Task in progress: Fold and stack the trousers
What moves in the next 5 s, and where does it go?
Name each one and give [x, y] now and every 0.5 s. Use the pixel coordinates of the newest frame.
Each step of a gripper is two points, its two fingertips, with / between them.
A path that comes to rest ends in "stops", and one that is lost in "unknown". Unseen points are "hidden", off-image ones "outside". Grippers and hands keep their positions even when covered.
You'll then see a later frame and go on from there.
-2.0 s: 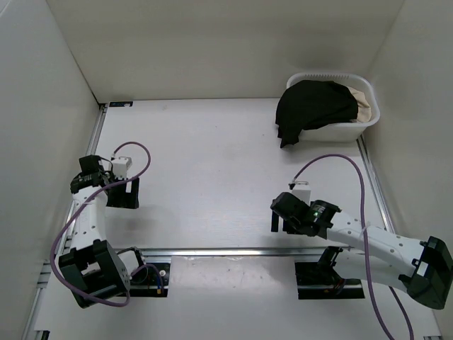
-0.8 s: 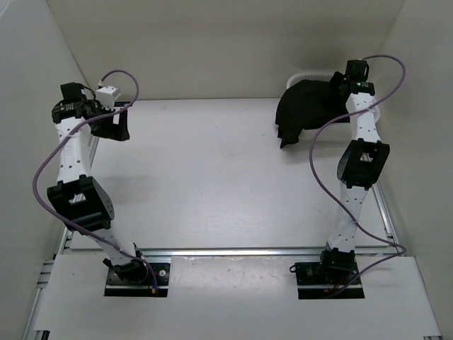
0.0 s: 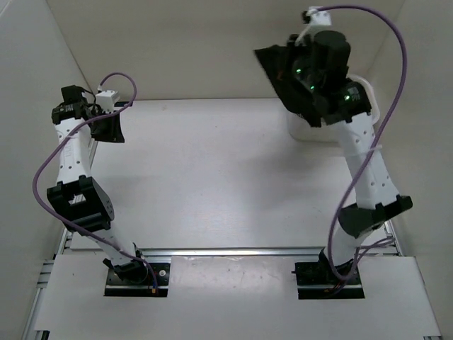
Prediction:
black trousers: [299, 86] [183, 175] [181, 168] [181, 168] [181, 168] [181, 168] [180, 168] [181, 168] [192, 171] [214, 171] [214, 172]
robot's left gripper: [118, 139]/[125, 140] [109, 134]/[123, 136] [125, 192]/[137, 195] [130, 220]/[133, 221] [124, 202]/[124, 202] [145, 209]/[159, 221] [134, 206]/[152, 218] [141, 213]/[141, 213] [139, 177]/[139, 177] [99, 116]/[113, 120] [118, 174]/[137, 185]
robot's right gripper: [276, 58]/[276, 58] [179, 132]/[199, 123] [239, 169]/[260, 165] [228, 201]/[245, 196] [258, 197]/[258, 197] [246, 194]/[265, 194] [225, 193]/[242, 192] [253, 204]/[253, 204] [274, 201]/[274, 201] [313, 185]/[322, 188] [304, 193]/[325, 204]

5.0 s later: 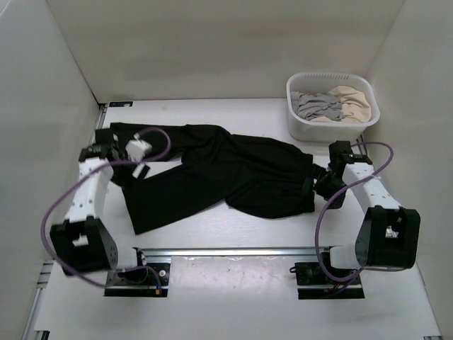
black trousers: [214, 172] [214, 172] [214, 172] [214, 172] [214, 172] [216, 170] [227, 171] [233, 175] [232, 184] stops
robot's left gripper: [120, 179]/[139, 191] [128, 168]/[146, 184] [123, 136]/[139, 148] [138, 208]/[147, 225] [138, 209]/[143, 224] [135, 209]/[135, 209] [106, 177]/[106, 177] [99, 188]/[99, 188] [102, 227]/[105, 231] [96, 183]/[111, 195] [98, 193]/[113, 204]
robot's right gripper: [302, 196]/[324, 207] [297, 196]/[316, 209] [309, 180]/[331, 190] [298, 192]/[318, 204] [296, 192]/[314, 206] [303, 209]/[303, 209] [340, 196]/[341, 197] [351, 197]/[352, 198] [343, 224]/[343, 225] [343, 219]/[343, 220] [346, 215]/[346, 216]

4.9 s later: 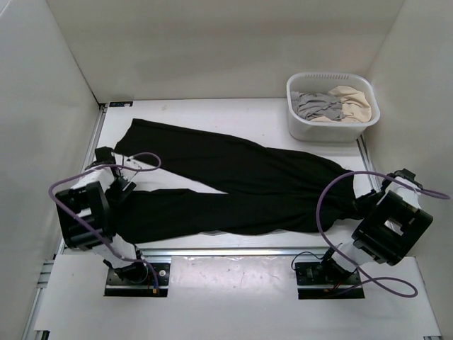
black trousers: [231, 186] [229, 181] [232, 179] [233, 180] [234, 182] [231, 188] [229, 193] [227, 194] [224, 195] stops
robot's left gripper: [102, 193]/[116, 204] [102, 186]/[102, 186] [94, 181]/[107, 186] [94, 192]/[110, 196] [108, 196]/[114, 197] [93, 221]/[93, 221] [73, 216]/[89, 220] [103, 145]/[118, 149] [110, 151]/[125, 155] [97, 167]/[114, 171] [105, 134]/[124, 137]
robot's right gripper: [345, 216]/[345, 217] [351, 201]/[351, 202] [342, 209]/[357, 222] [352, 209]/[370, 225] [334, 220]/[347, 236] [339, 233]/[339, 233] [343, 223]/[355, 241] [343, 176]/[359, 189] [336, 167]/[352, 178] [330, 164]/[345, 175] [329, 170]/[333, 173]

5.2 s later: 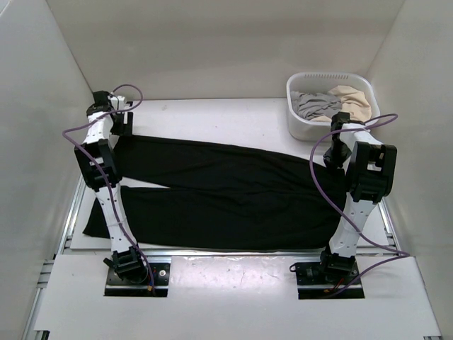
black trousers: [220, 195] [220, 195] [220, 194] [220, 194] [221, 195] [221, 195] [221, 194] [221, 193] [221, 191] [220, 196] [217, 209]
robot's left gripper: [112, 135]/[130, 137] [118, 134]/[136, 134] [122, 129]/[140, 129] [127, 130]/[134, 130] [126, 134]/[126, 134] [126, 138]/[126, 138] [117, 130]/[134, 132] [118, 132]/[137, 132] [130, 127]/[132, 127] [111, 130]/[111, 130] [89, 187]/[89, 187]
robot's right gripper: [331, 172]/[332, 172] [332, 172]/[332, 173] [332, 175]/[332, 175] [332, 174]/[332, 174] [336, 165]/[336, 165] [329, 166]/[338, 172] [330, 168]/[345, 178] [337, 173]/[338, 173] [337, 173]/[338, 174] [345, 163]/[346, 163] [343, 206]/[344, 207]

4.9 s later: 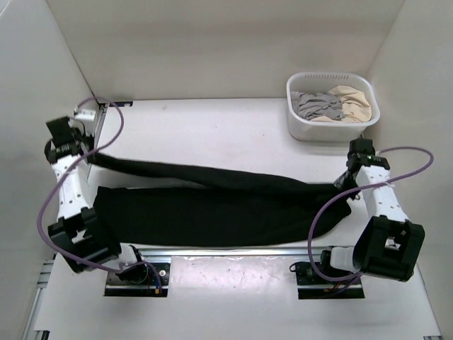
black trousers: [218, 206] [215, 219] [215, 222] [213, 226] [212, 228] [212, 228] [212, 228] [214, 222] [222, 191] [224, 188] [224, 188]
robot's left gripper: [88, 155]/[88, 155] [79, 204]/[79, 204] [83, 231]/[83, 231] [67, 223]/[67, 223] [80, 245]/[81, 245] [39, 234]/[57, 233] [79, 216]/[94, 221] [89, 224]/[103, 228] [99, 189]/[112, 193] [103, 185]/[117, 187] [107, 188]/[122, 190]
robot's right gripper: [341, 195]/[342, 196] [345, 209]/[345, 210] [337, 230]/[337, 231] [347, 224]/[348, 225] [338, 238]/[345, 248] [346, 208]/[364, 227] [305, 213]/[321, 217] [304, 225]/[319, 231] [309, 170]/[323, 176] [328, 150]/[348, 167] [325, 184]/[339, 203]

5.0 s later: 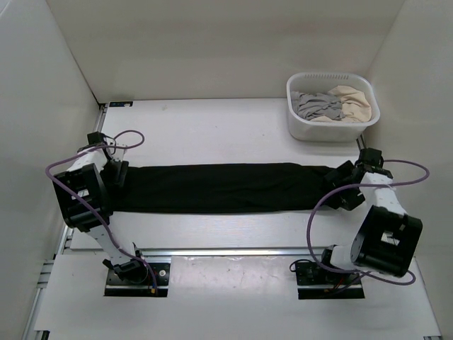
black trousers: [224, 188] [225, 187] [233, 186] [228, 189] [212, 190] stops
robot's left gripper: [107, 188]/[121, 189] [107, 188]/[122, 190] [111, 184]/[128, 186] [131, 191]/[146, 195] [130, 195]/[145, 199] [128, 189]/[143, 193] [118, 155]/[136, 160] [148, 165]/[162, 170] [148, 171]/[163, 175] [148, 171]/[163, 175] [160, 166]/[175, 172]
robot's right gripper: [325, 184]/[339, 204] [331, 182]/[336, 188] [358, 176]/[358, 176] [293, 169]/[294, 169] [239, 176]/[240, 177] [193, 187]/[213, 183] [215, 167]/[231, 166] [209, 181]/[229, 176] [214, 185]/[214, 185] [209, 189]/[209, 189] [208, 198]/[231, 191]

